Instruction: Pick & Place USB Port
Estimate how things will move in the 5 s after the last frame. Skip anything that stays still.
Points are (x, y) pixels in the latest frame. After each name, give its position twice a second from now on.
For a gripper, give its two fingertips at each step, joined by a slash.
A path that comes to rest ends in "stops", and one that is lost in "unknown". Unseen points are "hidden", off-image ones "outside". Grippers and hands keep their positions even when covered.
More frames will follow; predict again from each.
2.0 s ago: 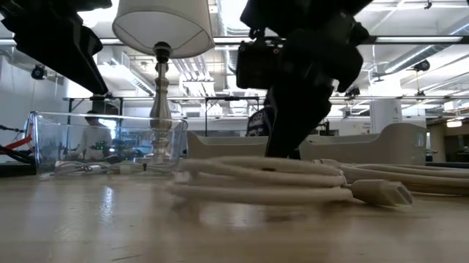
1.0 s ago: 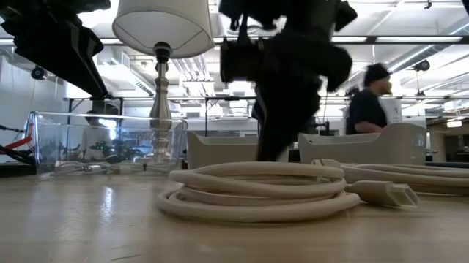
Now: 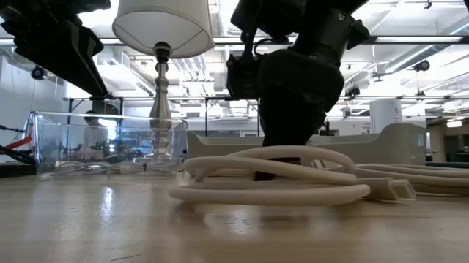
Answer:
coiled white USB cable: (283, 178) (268, 165) (253, 153) (237, 141) (237, 145) (236, 150) stops
robot's left gripper: (104, 89)/(100, 89) (104, 90)/(100, 89) (104, 89)/(101, 88) (104, 89)/(101, 89) (104, 89)/(101, 89) (104, 89)/(100, 89) (52, 103)/(40, 97) outside outside (88, 137)/(87, 137) (156, 102)/(157, 102)
robot's right gripper: (258, 186)/(258, 186) (220, 98)/(220, 98) (248, 60)/(248, 59) (247, 127)/(247, 127) (245, 139)/(248, 136) (237, 126)/(242, 121) (230, 93)/(235, 91) (228, 87)/(233, 86) (225, 88)/(230, 87) (199, 69)/(204, 73) (195, 70)/(202, 75)

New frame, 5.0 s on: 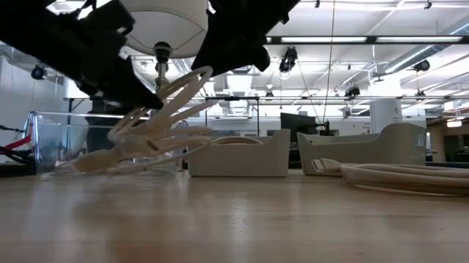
loosely coiled white USB cable: (151, 124) (158, 123) (163, 122) (178, 118) (194, 120) (205, 127) (225, 92) (239, 92) (245, 129) (248, 132) (250, 136)
robot's left gripper: (156, 102)/(157, 102) (163, 100)/(164, 100) (162, 104)/(162, 104) (168, 96)/(168, 96) (175, 84)/(176, 84) (175, 89)/(178, 89) (172, 93)/(176, 92) (171, 94)/(176, 93) (168, 97)/(173, 97) stops
robot's right gripper: (195, 70)/(202, 75) (197, 74)/(204, 79) (198, 72)/(204, 77) (202, 82)/(208, 87) (207, 88)/(209, 89) (215, 96)/(215, 96) (237, 65)/(237, 65) (249, 65)/(249, 65) (244, 112)/(244, 112) (250, 118)/(254, 115) (254, 122)/(259, 118)

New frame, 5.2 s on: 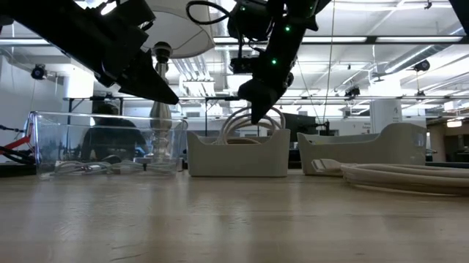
thick coiled white cable: (407, 178) (407, 178) (407, 178) (406, 178) (404, 178) (400, 177) (395, 149) (362, 91) (357, 93) (359, 123) (357, 149)
robot's left gripper: (167, 98)/(172, 98) (167, 98)/(172, 98) (166, 100)/(170, 101) (161, 110)/(165, 110) stops
robot's right gripper: (254, 122)/(259, 117) (260, 100)/(266, 96) (311, 86)/(313, 93) (390, 136)/(393, 144) (394, 175)/(392, 184) (383, 191)/(379, 194) (405, 167)/(403, 169) (355, 77)/(353, 78) (343, 112)/(344, 111) (341, 144)/(344, 143) (331, 139)/(339, 136)

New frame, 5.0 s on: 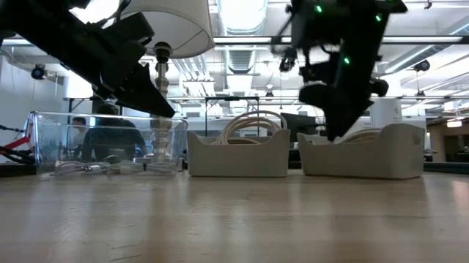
thick coiled white cable: hidden hidden hidden hidden hidden hidden hidden (443, 58) (407, 90) (371, 122) (359, 140)
robot's left gripper: (164, 111)/(168, 111) (164, 110)/(168, 111) (176, 96)/(182, 95) (187, 87)/(193, 85) (189, 88)/(195, 87) stops
robot's right gripper: (331, 139)/(339, 136) (343, 95)/(350, 96) outside outside outside outside outside (446, 100)/(443, 102) (332, 51)/(335, 50) (366, 105)/(369, 103) (367, 129)/(372, 125)

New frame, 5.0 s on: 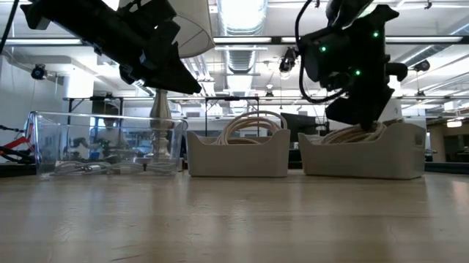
robot's left gripper: (188, 89)/(194, 88) (188, 85)/(193, 84) (158, 54)/(160, 52) (132, 58)/(130, 55) (114, 42)/(108, 36) (106, 52)/(99, 47) (101, 54)/(90, 50) (102, 60)/(91, 56) stops
robot's right gripper: (367, 129)/(372, 125) (350, 117)/(355, 111) (342, 81)/(343, 78) (333, 64)/(331, 66) (356, 40)/(354, 43) (374, 51)/(372, 53) (374, 61)/(371, 62) stops

